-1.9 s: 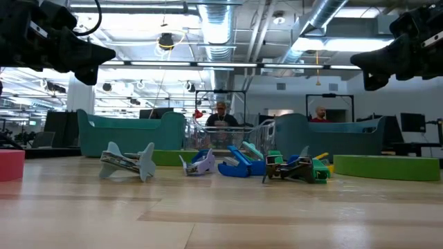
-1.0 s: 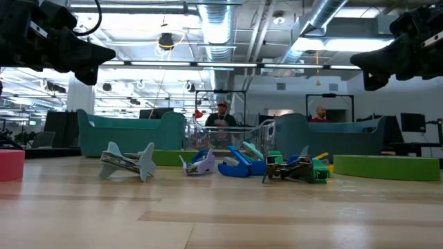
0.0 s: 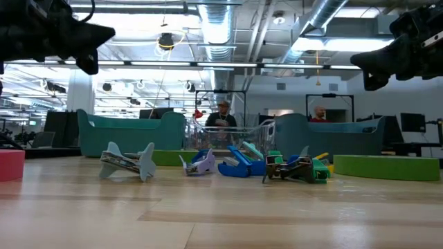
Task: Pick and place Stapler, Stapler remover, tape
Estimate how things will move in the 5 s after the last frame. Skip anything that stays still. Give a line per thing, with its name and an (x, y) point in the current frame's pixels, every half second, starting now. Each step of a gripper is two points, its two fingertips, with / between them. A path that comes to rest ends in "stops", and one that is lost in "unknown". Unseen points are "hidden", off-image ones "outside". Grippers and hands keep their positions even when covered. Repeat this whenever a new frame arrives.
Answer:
robot's left gripper: (115, 32)/(115, 32) (113, 14)/(113, 14) outside outside outside (153, 27)/(152, 27) (148, 45)/(148, 45) (156, 27)/(156, 27) (165, 48)/(165, 48) (171, 58)/(169, 54) (178, 67)/(170, 58)

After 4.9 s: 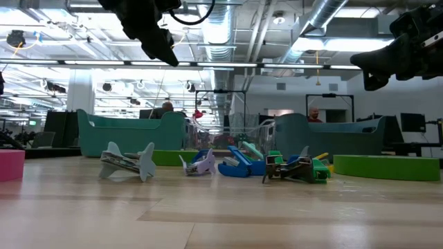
green tape roll: (175, 158) (175, 158) (175, 158) (175, 158) (175, 158) (175, 158) (175, 158) (175, 158) (175, 148) (180, 119) (195, 86)
robot's left gripper: (176, 65)/(169, 56) (179, 82)/(171, 75) (169, 109)/(158, 106) (172, 124)/(160, 125) (177, 142)/(167, 146) (170, 153)/(160, 158) (164, 157)/(153, 162) (162, 158)/(156, 160) (167, 154)/(163, 155) (179, 110)/(176, 110) (194, 83)/(193, 81)

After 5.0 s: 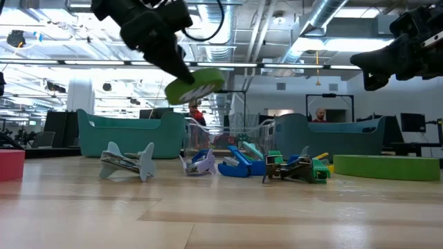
green tape roll: (195, 86) (209, 64) (210, 54) (187, 61) (170, 68) (166, 74) (173, 78) (156, 98) (144, 107) (132, 115) hidden
robot's left gripper: (194, 83)/(193, 81) (212, 60)/(212, 59) (214, 50)/(215, 49) (192, 50)/(193, 49) (172, 70)/(173, 70) (171, 73)/(172, 73) (178, 78)/(179, 78) (160, 99)/(161, 100) (150, 103)/(150, 104) (136, 117)/(136, 118) (132, 115)/(134, 119)

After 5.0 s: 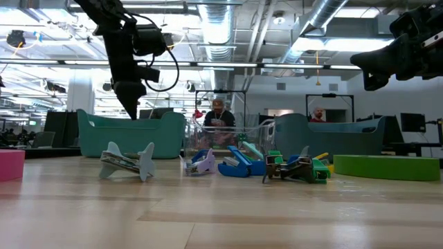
robot's left gripper: (132, 115)/(134, 119) (141, 106)/(144, 111) (157, 99)/(159, 100) (172, 88)/(172, 87) (180, 73)/(178, 62) (169, 69)/(177, 48) (145, 66)/(153, 40) (134, 102)/(145, 83) (117, 133)/(137, 118) (102, 137)/(122, 120) (102, 145)/(121, 131)

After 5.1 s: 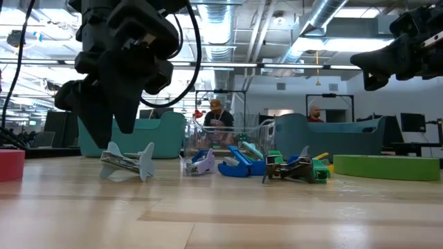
pale blue butterfly staple remover: (128, 162) (128, 162) (128, 162) (128, 162) (133, 151) (175, 94) (206, 77) (222, 84) (210, 94) (204, 102) (204, 114)
robot's left gripper: (102, 145)/(122, 131) (100, 152)/(117, 141) (102, 151)/(112, 144) (107, 148)/(111, 146) (113, 142)/(113, 142) (162, 80)/(162, 80) (192, 72)/(192, 72) (211, 80)/(211, 80) (201, 90)/(201, 90) (194, 100)/(194, 100) (198, 111)/(198, 111)

